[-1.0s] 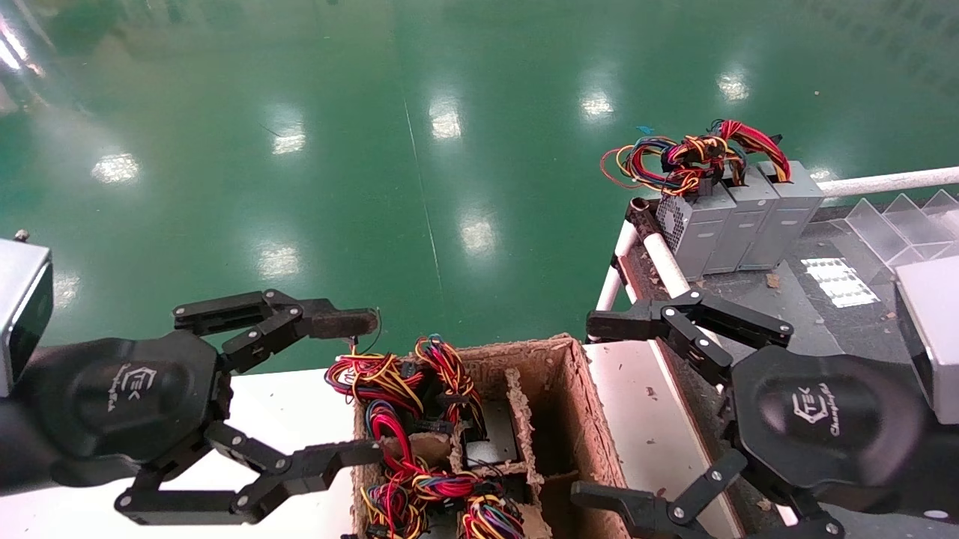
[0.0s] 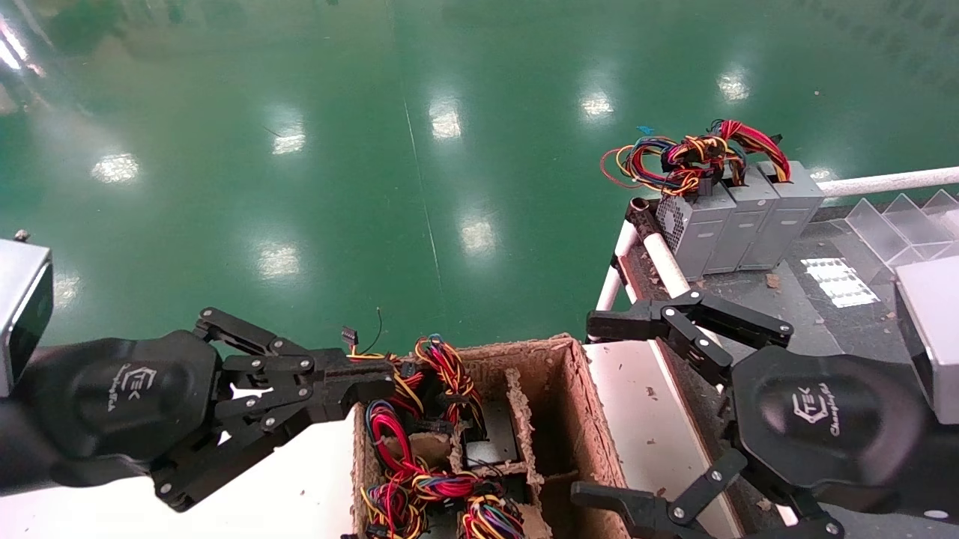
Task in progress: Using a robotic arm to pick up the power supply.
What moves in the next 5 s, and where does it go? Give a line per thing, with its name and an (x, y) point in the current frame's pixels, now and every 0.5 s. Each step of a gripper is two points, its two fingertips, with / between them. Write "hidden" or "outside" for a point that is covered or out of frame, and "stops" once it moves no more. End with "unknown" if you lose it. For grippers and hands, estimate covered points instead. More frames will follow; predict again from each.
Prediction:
grey power supply with coloured cables: hidden hidden hidden hidden hidden hidden hidden hidden (502, 508) (567, 418) (733, 260)
robot's left gripper: (395, 392)/(395, 369) (395, 387)/(395, 373) (392, 409)/(392, 354) (378, 447)/(379, 326) (364, 470)/(367, 312) stops
robot's right gripper: (578, 491)/(586, 355) (565, 490)/(576, 362) outside/(508, 446) outside outside outside outside outside outside (578, 306)/(579, 298) (782, 155)/(785, 150)

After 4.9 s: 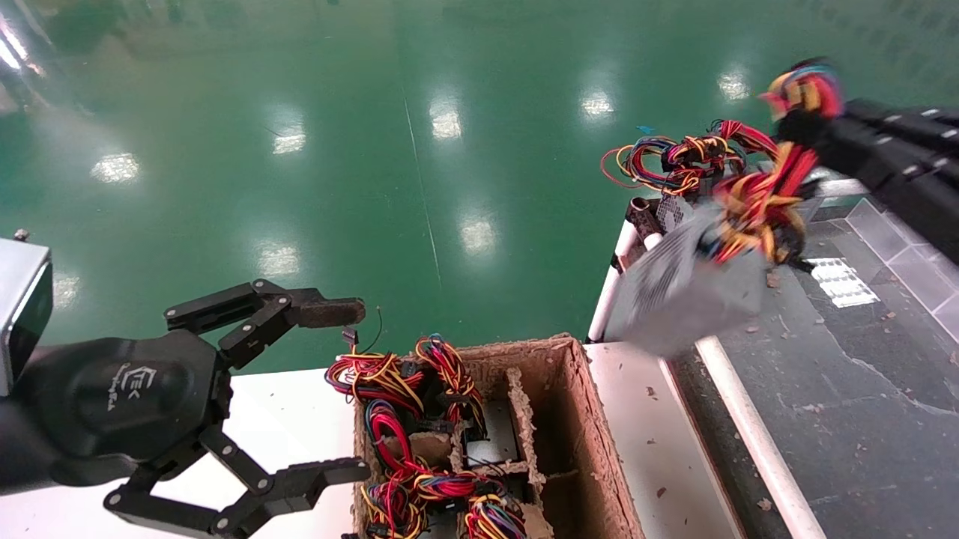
grey power supply with coloured cables: (713, 250) (812, 299) (830, 310) (836, 311) (802, 298) (744, 257) (721, 242) (717, 240) stops
robot's right gripper: (749, 168)/(752, 163) (857, 166)/(861, 162) (898, 192)/(902, 188) (910, 198)/(915, 194) (839, 200)/(844, 196) (753, 161)/(757, 158) (724, 138)/(728, 134) (722, 154)/(733, 145) (717, 153)/(746, 129) (677, 192)/(716, 147) (637, 255)/(672, 190)

